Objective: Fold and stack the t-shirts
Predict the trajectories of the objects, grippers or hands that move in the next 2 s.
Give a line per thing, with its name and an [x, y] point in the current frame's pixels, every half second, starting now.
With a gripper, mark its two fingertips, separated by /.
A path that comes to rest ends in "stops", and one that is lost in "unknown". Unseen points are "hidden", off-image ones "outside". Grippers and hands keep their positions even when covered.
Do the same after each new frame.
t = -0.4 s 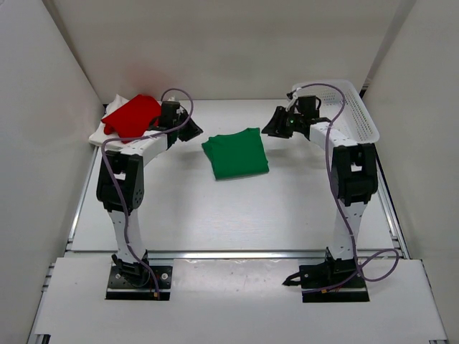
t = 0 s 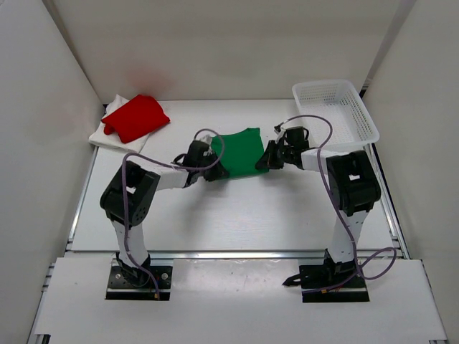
folded green t-shirt: [237, 154] [237, 154] [237, 154] [241, 143] [229, 99]
robot's left gripper: [228, 174]/[228, 173] [216, 173]/[219, 172] [204, 163]/[216, 154] [232, 153]/[232, 153] [197, 79]/[197, 79]
robot's right gripper: [256, 165]/[257, 165] [254, 162]/[260, 164] [253, 181]/[262, 182] [255, 182]/[263, 182] [263, 191]/[271, 192]

